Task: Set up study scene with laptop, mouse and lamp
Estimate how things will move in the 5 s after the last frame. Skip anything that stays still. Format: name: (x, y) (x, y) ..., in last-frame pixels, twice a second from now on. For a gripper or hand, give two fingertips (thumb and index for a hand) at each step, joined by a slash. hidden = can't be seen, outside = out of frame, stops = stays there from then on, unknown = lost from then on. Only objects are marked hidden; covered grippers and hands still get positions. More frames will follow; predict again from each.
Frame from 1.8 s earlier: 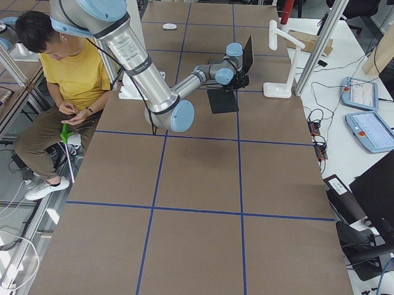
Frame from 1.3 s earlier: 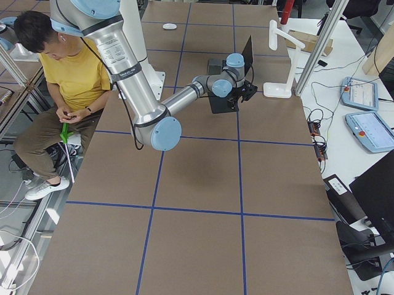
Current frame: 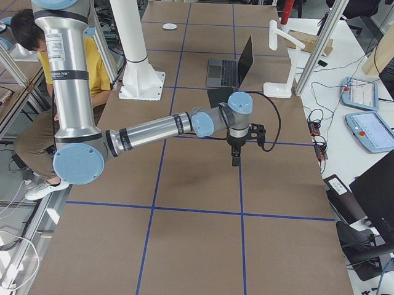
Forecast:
human hand on the left: (62, 116)/(59, 120) outside outside (66, 111)/(63, 117) (63, 111)/(60, 116) (60, 111)/(56, 116) (67, 112)/(64, 117) (68, 115)/(64, 121) (69, 115)/(66, 121) (76, 113)/(73, 119) (76, 116)/(74, 122)
human hand on the right: outside outside outside (69, 109)/(61, 119) (68, 111)/(60, 120) (67, 113)/(59, 121) (66, 111)/(59, 121) (64, 112)/(57, 121) (65, 112)/(58, 122) (68, 111)/(63, 124) (71, 113)/(68, 124)
robot's left gripper: outside outside/(205, 2) (196, 2)/(194, 6) (186, 1)/(183, 6) (181, 1)/(179, 6) (181, 2)/(178, 8) (182, 8)/(180, 14) (181, 15)/(178, 21) (178, 20)/(176, 25) (174, 20)/(172, 26) (172, 21)/(170, 26)
robot's right gripper: (235, 148)/(235, 165) (231, 154)/(231, 171) (220, 166)/(220, 184) (205, 175)/(205, 194) stops

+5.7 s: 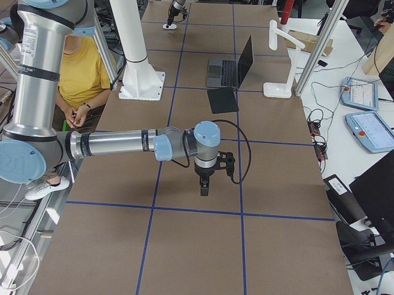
white computer mouse: (170, 26) (170, 26) (170, 26) (170, 26) (170, 26) (169, 26) (170, 29) (171, 33) (179, 40) (188, 48) (198, 57)
human hand on the left: (76, 120)/(74, 127) (75, 120)/(72, 126) (73, 119)/(70, 125) (72, 118)/(68, 123) (71, 116)/(67, 122) (70, 114)/(67, 120) (72, 114)/(69, 120) (75, 115)/(73, 120) (75, 115)/(73, 120) (74, 115)/(71, 120) (72, 115)/(69, 120)
human hand on the right: (75, 116)/(75, 124) (74, 114)/(73, 123) (74, 112)/(71, 121) (73, 111)/(69, 120) (69, 111)/(62, 120) (66, 110)/(56, 119) (69, 111)/(61, 120) (73, 113)/(70, 122) (74, 113)/(71, 122) (73, 113)/(69, 121) (71, 113)/(67, 120)
robot's left gripper: (168, 23)/(166, 29) (166, 24)/(165, 30) (166, 25)/(165, 31) (166, 26)/(165, 31) (166, 26)/(165, 30) (165, 26)/(164, 30) (163, 26)/(162, 29) (165, 31)/(165, 34) (173, 40)/(172, 44) (182, 48)/(182, 52) (193, 58)/(193, 63)

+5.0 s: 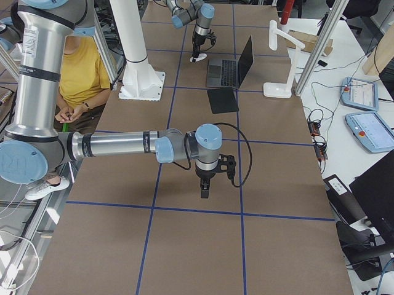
white computer mouse: (198, 57) (207, 66) (216, 74) (223, 81) (226, 85) (227, 88) (224, 91) (222, 93) stops
robot's left gripper: (193, 59)/(194, 63) (203, 68)/(203, 73) (211, 76)/(212, 82) (218, 83)/(219, 89) (222, 86)/(223, 92) (221, 86)/(222, 93) (221, 86)/(222, 93) (226, 79)/(226, 88) (231, 59)/(230, 65) (234, 31)/(232, 37) (238, 6)/(234, 12)
robot's right gripper: (205, 177)/(204, 196) (205, 177)/(204, 196) (205, 178)/(204, 198) (204, 179)/(204, 198) (205, 178)/(204, 198) (205, 178)/(204, 197) (205, 178)/(205, 197) (207, 177)/(207, 196) (208, 176)/(207, 195) (208, 176)/(208, 195) (212, 174)/(213, 193)

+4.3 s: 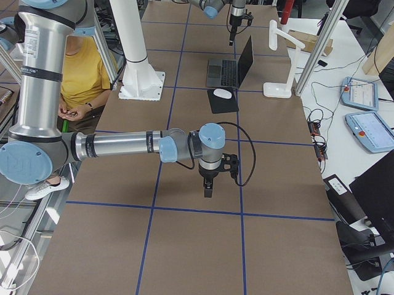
human hand on the left: (70, 112)/(72, 116) (70, 112)/(70, 116) (69, 112)/(68, 116) (69, 111)/(66, 116) (68, 110)/(65, 116) (67, 109)/(63, 116) (67, 110)/(63, 116) (67, 110)/(63, 117) (70, 105)/(69, 110) (75, 97)/(76, 102) (72, 102)/(72, 107)
human hand on the right: (69, 112)/(64, 117) (68, 112)/(62, 118) (67, 111)/(61, 118) (66, 111)/(59, 119) (65, 110)/(57, 119) stops
robot's left gripper: (232, 41)/(230, 46) (238, 14)/(234, 20) outside/(230, 2) outside stops
robot's right gripper: (208, 176)/(208, 195) (211, 175)/(211, 194) (212, 175)/(214, 195) (210, 187)/(211, 209) (209, 190)/(209, 212) (209, 190)/(210, 211) (210, 189)/(211, 211) (209, 187)/(211, 208) (209, 185)/(212, 206) stops

